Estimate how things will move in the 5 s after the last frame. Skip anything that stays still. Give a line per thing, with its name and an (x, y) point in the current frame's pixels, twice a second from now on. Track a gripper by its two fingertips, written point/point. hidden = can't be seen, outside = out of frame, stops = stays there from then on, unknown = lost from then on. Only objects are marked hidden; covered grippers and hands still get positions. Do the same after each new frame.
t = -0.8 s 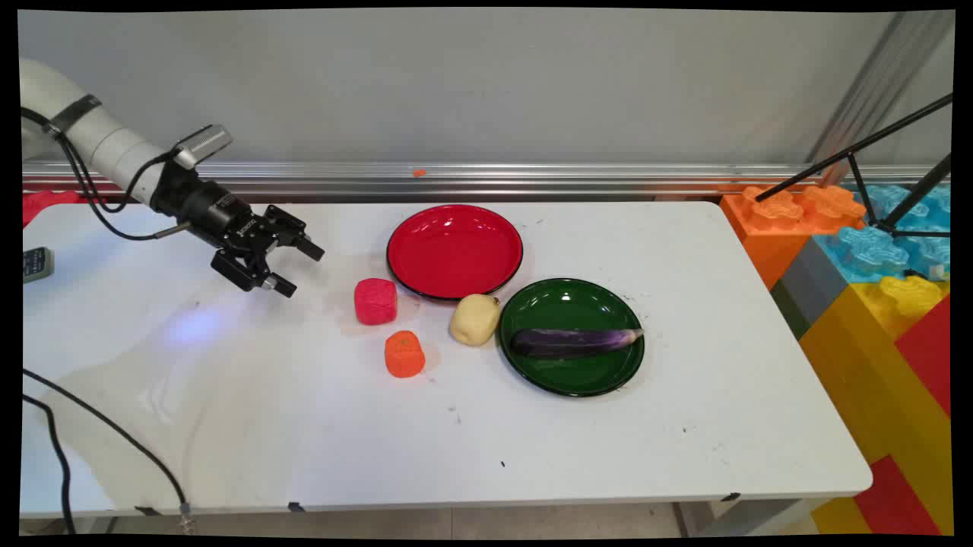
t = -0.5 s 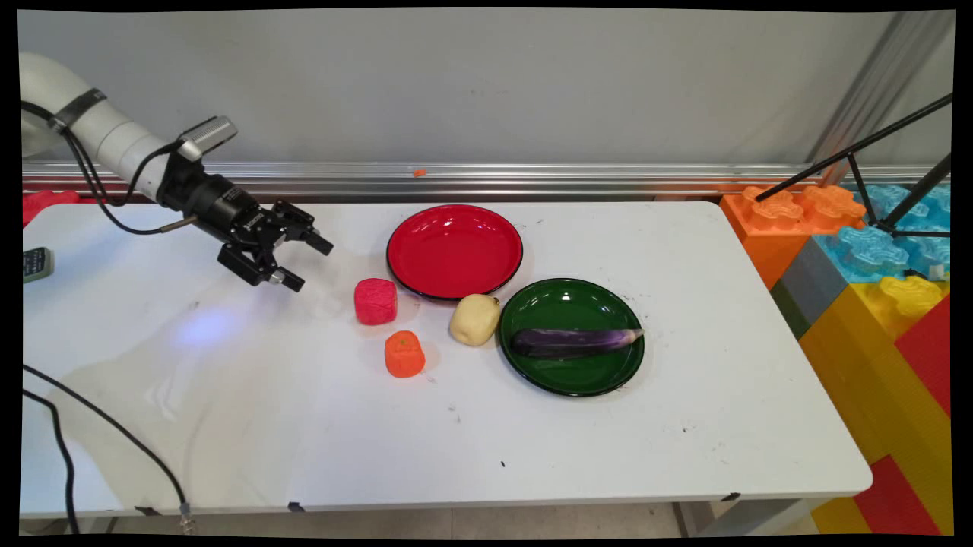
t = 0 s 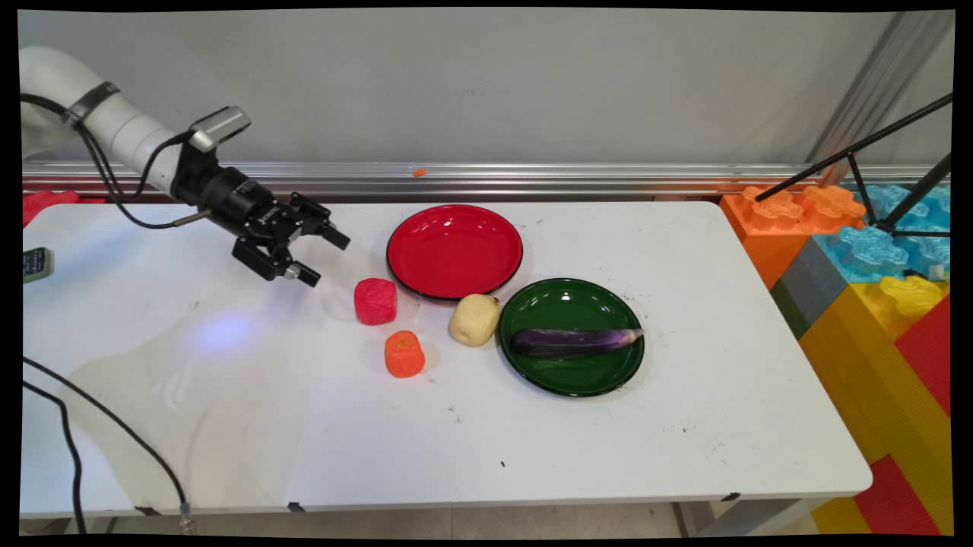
robot gripper: (316, 281)/(347, 245) (353, 288)/(381, 250) (392, 307)/(420, 267) (440, 325)/(461, 286) (482, 335)/(499, 297) (515, 342)/(528, 304) (533, 347)/(543, 310) (540, 352)/(550, 316) (546, 355)/(557, 321) (550, 350)/(557, 322) (555, 341)/(559, 319)

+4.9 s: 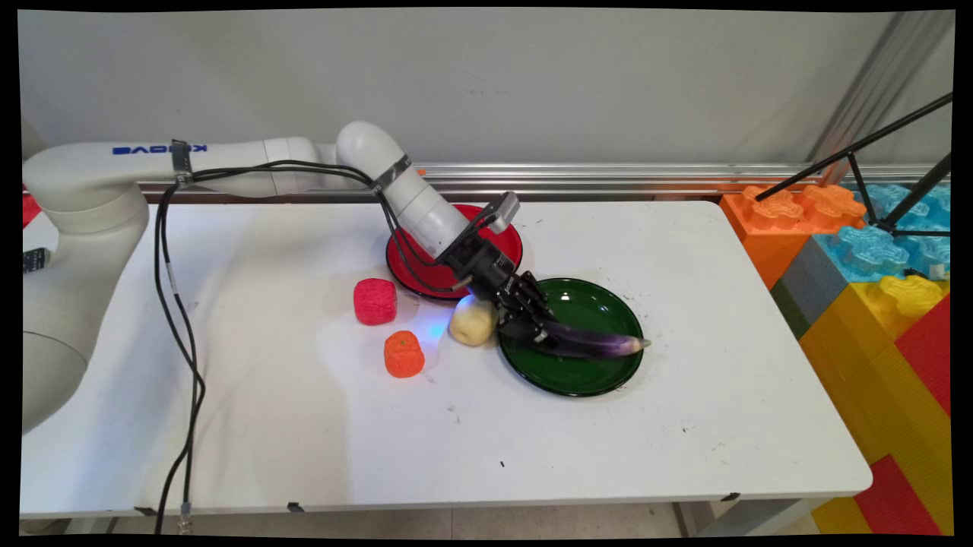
purple eggplant: (578, 342) (586, 323) (584, 308) (555, 309) (511, 314) (460, 320) (426, 326) (398, 340) (377, 357) (374, 378) (368, 397)
robot gripper: (553, 346)/(558, 324) (559, 327)/(563, 306) (554, 312)/(560, 292) (523, 310)/(531, 289) (476, 315)/(485, 294) (425, 321)/(436, 300) (391, 326)/(403, 304) (365, 340)/(378, 317) (344, 357)/(358, 332) (343, 378)/(357, 352) (336, 397)/(351, 371)

